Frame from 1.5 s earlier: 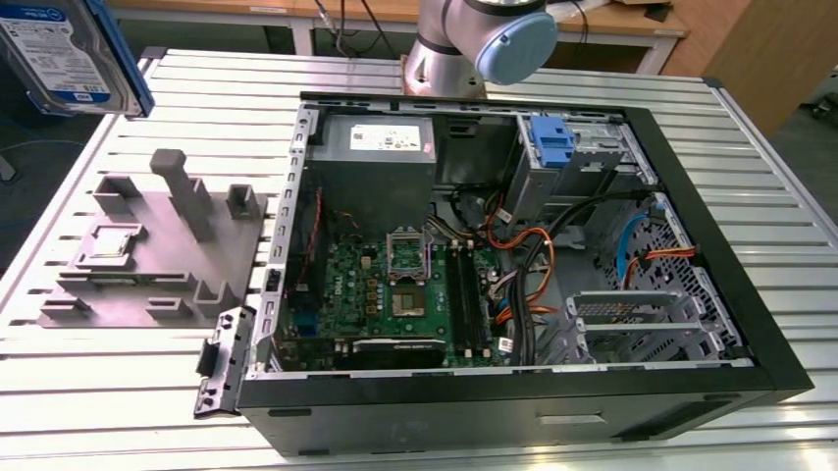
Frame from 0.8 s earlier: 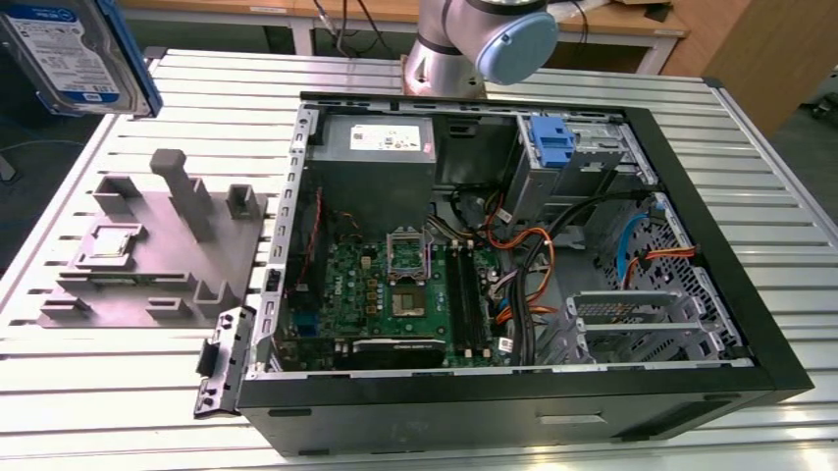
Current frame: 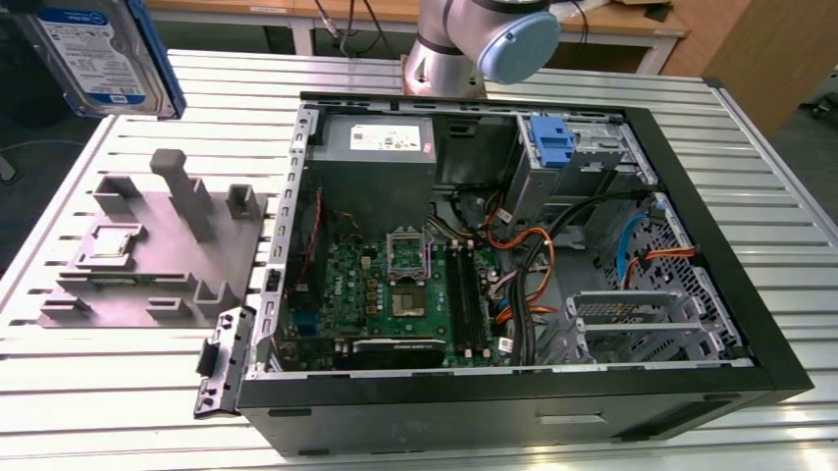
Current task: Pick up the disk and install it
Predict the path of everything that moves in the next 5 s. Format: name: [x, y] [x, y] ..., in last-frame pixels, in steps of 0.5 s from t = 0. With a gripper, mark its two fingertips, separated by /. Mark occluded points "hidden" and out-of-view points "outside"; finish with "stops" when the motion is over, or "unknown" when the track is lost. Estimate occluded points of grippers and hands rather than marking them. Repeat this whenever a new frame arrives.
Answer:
hard drive in blue caddy: [97, 51] [92, 42] [88, 34] [83, 27] [79, 21] [76, 24] [74, 27] stops
gripper: outside/[27, 12] outside/[27, 9] outside outside outside outside outside stops

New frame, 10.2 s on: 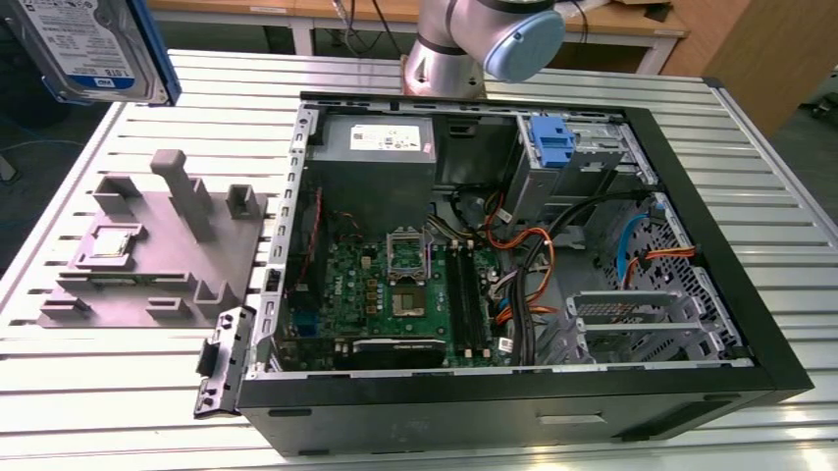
hard drive in blue caddy: [85, 33] [87, 33] [89, 33] [90, 33] [93, 33] [95, 33] [97, 33] [99, 33] [101, 33] stops

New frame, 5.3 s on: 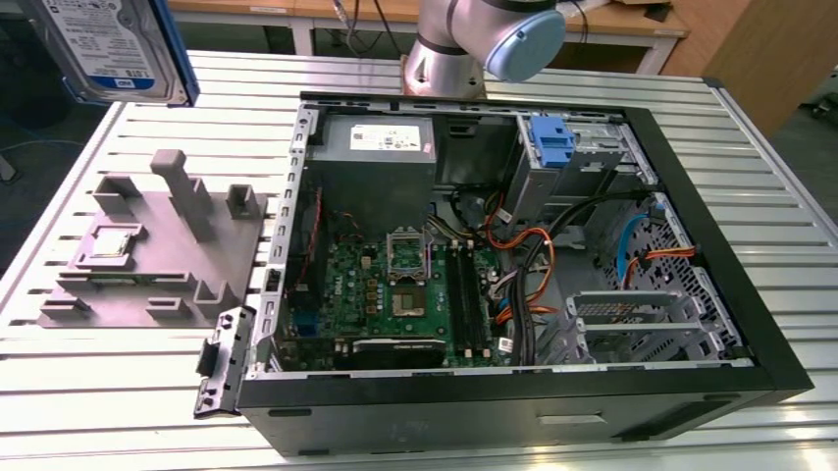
hard drive in blue caddy: [107, 33] [109, 33] [110, 33] [112, 33] [114, 33] [115, 33] [118, 33] [120, 33] [123, 33] stops

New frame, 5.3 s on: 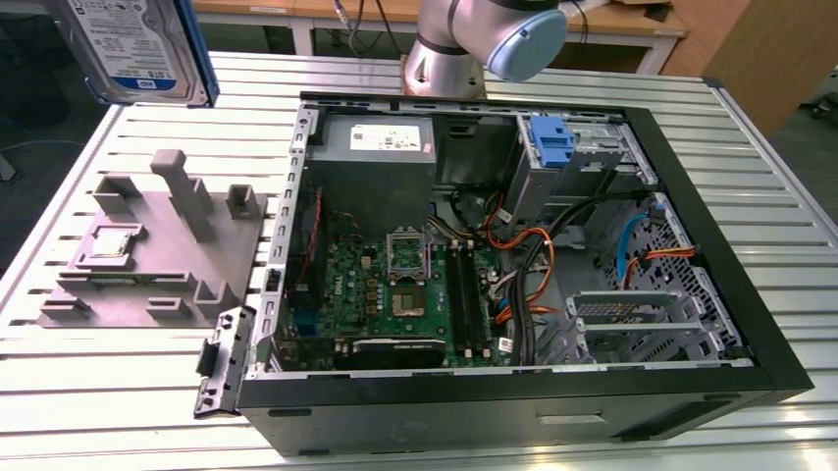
hard drive in blue caddy: [131, 33] [134, 33] [137, 33] [139, 33] [142, 33] [145, 33] [147, 33] [151, 33] [154, 33] stops

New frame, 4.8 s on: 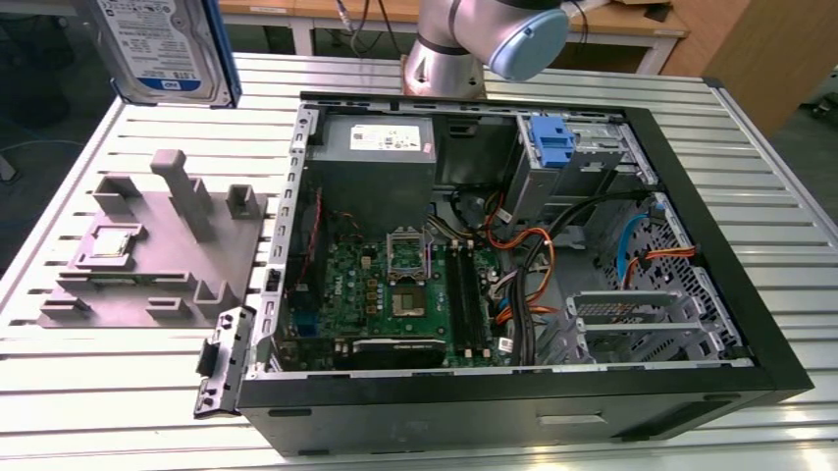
hard drive in blue caddy: [158, 33] [161, 33] [164, 33] [166, 33] [170, 33] [172, 35] [169, 40] [174, 42] [182, 43] stops

